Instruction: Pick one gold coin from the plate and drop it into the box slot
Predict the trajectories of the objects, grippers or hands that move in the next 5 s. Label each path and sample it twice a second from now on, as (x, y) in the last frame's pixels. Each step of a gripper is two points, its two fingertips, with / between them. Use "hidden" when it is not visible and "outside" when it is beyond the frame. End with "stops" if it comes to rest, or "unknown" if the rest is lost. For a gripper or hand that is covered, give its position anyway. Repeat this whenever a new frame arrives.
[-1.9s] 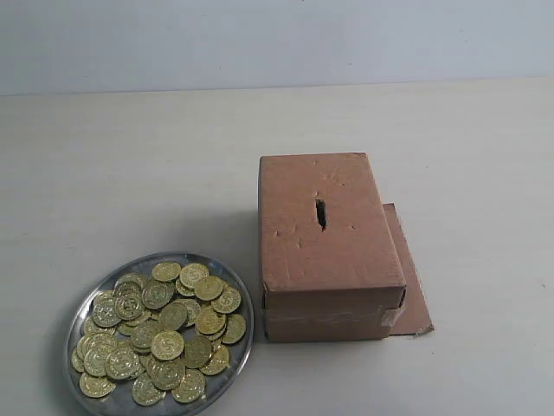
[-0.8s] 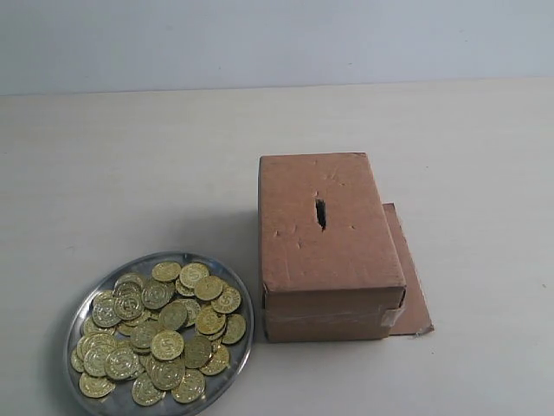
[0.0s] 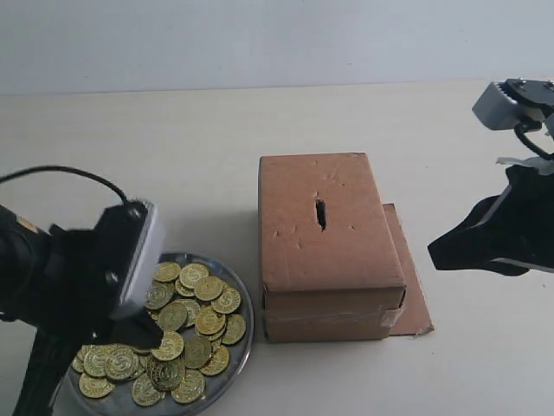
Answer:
robot's left gripper: (156, 334)/(155, 336) (159, 292)/(117, 339) (174, 254)/(144, 284) (199, 301)/(148, 331) (196, 319)/(143, 347) (192, 332)/(139, 359) (188, 339)/(138, 363) (202, 354)/(150, 378) (192, 365)/(139, 388) (197, 359)/(145, 382) (200, 355)/(148, 379)
robot's right gripper: (434, 258)/(434, 258) (428, 258)/(428, 258) (426, 249)/(427, 249) (430, 241)/(430, 241) stops

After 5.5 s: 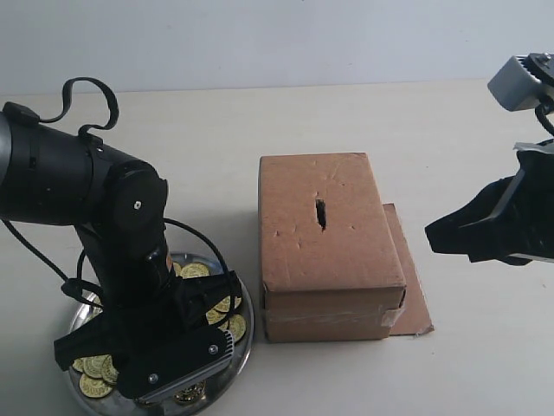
gold coin: hidden hidden hidden hidden (201, 224) (197, 204) (196, 200) (195, 197) (195, 193) (202, 183) (281, 179)
robot's left gripper: (195, 357)/(154, 376) (194, 358)/(155, 375) (197, 344)/(158, 363) (211, 271)/(179, 304) (207, 201)/(189, 247) (202, 177)/(188, 227) (199, 171)/(185, 223) (200, 162)/(188, 215) (200, 162)/(189, 214) (196, 154)/(182, 217) (68, 127)/(77, 228)
robot's right gripper: (430, 241)/(430, 241) (430, 241)/(430, 241) (430, 241)/(430, 241) (387, 214)/(387, 214) (311, 206)/(311, 206) (222, 191)/(241, 193) (179, 214)/(230, 219) (157, 173)/(211, 183) (176, 178)/(187, 181) (192, 175)/(193, 176) (273, 178)/(274, 178)

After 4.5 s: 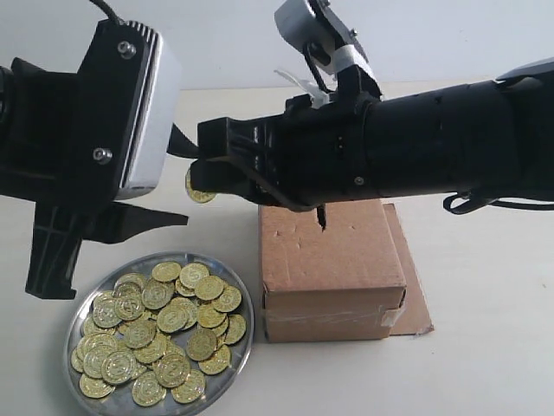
gold coin: (202, 183) (281, 179) (396, 142) (342, 183) (322, 198) (326, 198) (326, 198) (326, 210) hidden hidden hidden
robot's left gripper: (196, 154)/(182, 217) (68, 127)/(77, 228) outside outside outside outside outside outside outside outside outside
robot's right gripper: (192, 175)/(193, 176) (273, 178)/(274, 178) (388, 140)/(389, 139) (324, 193)/(325, 193) (316, 195)/(317, 195) (321, 195)/(322, 195) (321, 196)/(322, 196) (321, 196)/(322, 197) (315, 202)/(322, 203) (343, 51)/(344, 51) outside

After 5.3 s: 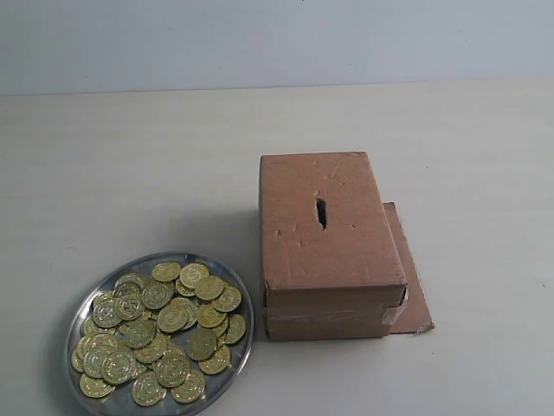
robot's left gripper: outside (11, 271)/(12, 272) (16, 279)/(17, 280) (21, 287)/(21, 288) stops
robot's right gripper: outside outside (544, 215)/(545, 215) (541, 221)/(542, 221) outside outside outside outside outside stops

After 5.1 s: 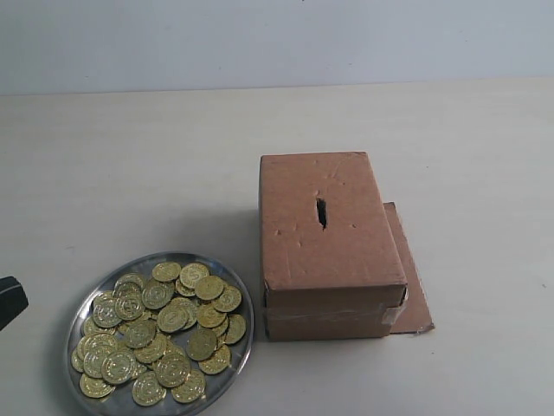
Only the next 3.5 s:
robot's left gripper: (21, 289)/(22, 290) outside outside outside outside stops

